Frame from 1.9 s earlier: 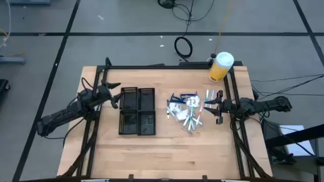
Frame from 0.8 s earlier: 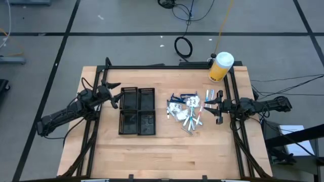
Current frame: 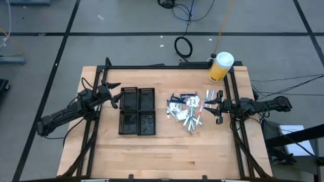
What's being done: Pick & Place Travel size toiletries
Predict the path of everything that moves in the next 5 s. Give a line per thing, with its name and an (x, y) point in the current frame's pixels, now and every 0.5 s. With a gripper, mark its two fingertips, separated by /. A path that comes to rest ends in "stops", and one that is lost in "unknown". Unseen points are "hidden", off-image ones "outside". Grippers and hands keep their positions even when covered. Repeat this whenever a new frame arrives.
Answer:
robot's right gripper: (204, 108)/(204, 103) (204, 108)/(204, 104) (204, 108)/(204, 103) (204, 108)/(204, 104) (204, 108)/(204, 103) (208, 103)/(208, 100) (200, 97)/(203, 92) (210, 101)/(216, 98) (207, 106)/(213, 104) (209, 106)/(213, 104) (210, 105)/(210, 105)

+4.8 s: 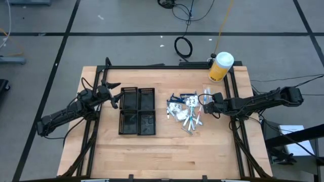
wrapped blue toothbrush: (205, 99) (199, 95) (194, 90) (182, 98) (178, 96) (177, 95) (176, 97) (176, 98) (174, 97) (165, 95) (151, 94)
wrapped blue toothbrush: (210, 99) (207, 100) (205, 102) stops
robot's left gripper: (122, 84)/(126, 92) (122, 84)/(126, 92) (122, 84)/(126, 92) (121, 82)/(124, 89) (127, 86)/(128, 91) (148, 92)/(150, 101) (173, 93)/(174, 103) (177, 92)/(178, 102) (178, 99)/(178, 100) (166, 93)/(166, 94) (157, 92)/(157, 92)
robot's right gripper: (210, 105)/(212, 105) (206, 100)/(206, 100) (197, 94)/(197, 94) (187, 98)/(187, 98) (182, 96)/(182, 96) (180, 96)/(180, 96) (180, 98)/(180, 98) (180, 99)/(180, 99) (179, 98)/(180, 98) (186, 98)/(188, 92) (189, 97)/(191, 90)

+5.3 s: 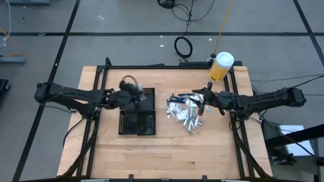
wrapped blue toothbrush: (139, 93) (125, 95) (125, 95) stops
wrapped blue toothbrush: (205, 102) (205, 102) (205, 102) (205, 102) (205, 102) (205, 102) (202, 100) (197, 97) (192, 94) (183, 93) (180, 97)
dark blue razor: (176, 102) (176, 102) (176, 102) (176, 102) (176, 102) (176, 102) (174, 101) (171, 101) (168, 101) stops
robot's left gripper: (143, 91)/(143, 91) (127, 94)/(127, 94) (127, 97)/(129, 98) (126, 96)/(131, 100) (128, 91)/(134, 96) (139, 82)/(144, 89) (143, 83)/(149, 90) (143, 82)/(149, 89) (144, 82)/(149, 89) (153, 85)/(157, 93) (169, 90)/(170, 99)
robot's right gripper: (189, 97)/(191, 91) (189, 97)/(191, 91) (189, 97)/(191, 91) (189, 97)/(191, 91) (190, 99)/(192, 93) (204, 103)/(208, 100) (206, 111)/(210, 108) (207, 110)/(208, 109) (199, 101)/(200, 101) (185, 98)/(186, 97) (182, 100)/(182, 99)

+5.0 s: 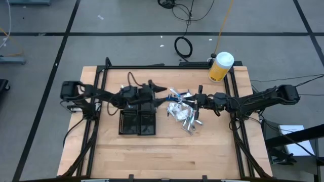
wrapped blue toothbrush: (180, 97) (179, 97) (179, 97) (178, 97) (169, 94) (144, 93) (129, 93) (130, 94) stops
robot's left gripper: (169, 90)/(170, 99) (180, 92)/(181, 101) (181, 94)/(181, 99) (181, 96)/(181, 97) (170, 91)/(170, 92) (142, 90)/(143, 90) (130, 95)/(130, 95) (130, 96)/(132, 97) (127, 95)/(132, 98) (129, 87)/(137, 93) (136, 82)/(142, 90)
robot's right gripper: (182, 100)/(182, 99) (182, 101)/(182, 100) (182, 102)/(182, 100) (182, 102)/(182, 100) (188, 100)/(190, 92) (195, 94)/(200, 87) (196, 94)/(200, 87) (195, 94)/(200, 88) (195, 94)/(200, 88) (195, 95)/(199, 89) (194, 112)/(196, 105)

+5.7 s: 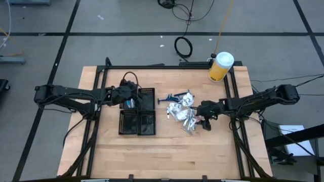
wrapped red toothbrush: (194, 115) (192, 115) (190, 115) (190, 114) (189, 111) (185, 107) (184, 106) (184, 106) (183, 106) (179, 105) (159, 101)
robot's left gripper: (140, 85)/(146, 93) (140, 85)/(146, 93) (140, 85)/(146, 93) (140, 85)/(146, 93) (152, 86)/(157, 95) (175, 93)/(176, 104) (184, 101)/(185, 113) (187, 99)/(188, 111) (187, 102)/(188, 108) (186, 105)/(186, 105) (161, 94)/(161, 94)
robot's right gripper: (196, 124)/(196, 117) (199, 120)/(199, 113) (199, 119)/(199, 118) (197, 117)/(197, 117) (189, 108)/(189, 108) (184, 105)/(184, 105) (184, 105)/(184, 105) (184, 105)/(184, 105) (184, 105)/(184, 105) (184, 108)/(183, 104) (188, 108)/(188, 98)

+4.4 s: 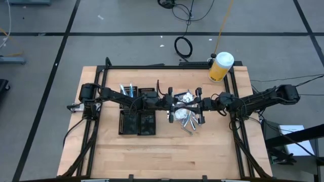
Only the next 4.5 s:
wrapped red toothbrush: (183, 106) (163, 102) (144, 98) (128, 96) (131, 96) stops
robot's left gripper: (187, 105)/(187, 105) (169, 98)/(169, 98) (136, 93)/(137, 93) (130, 99)/(130, 99) (128, 98)/(132, 100) (131, 87)/(138, 91) (143, 79)/(148, 86) (148, 84)/(154, 91) stops
robot's right gripper: (183, 107)/(183, 105) (187, 109)/(187, 99) (187, 108)/(187, 99) (187, 108)/(187, 99) (187, 108)/(187, 99) (189, 110)/(191, 102) (193, 112)/(196, 106) (191, 110)/(195, 105) (189, 108)/(193, 105) (186, 108)/(190, 105)

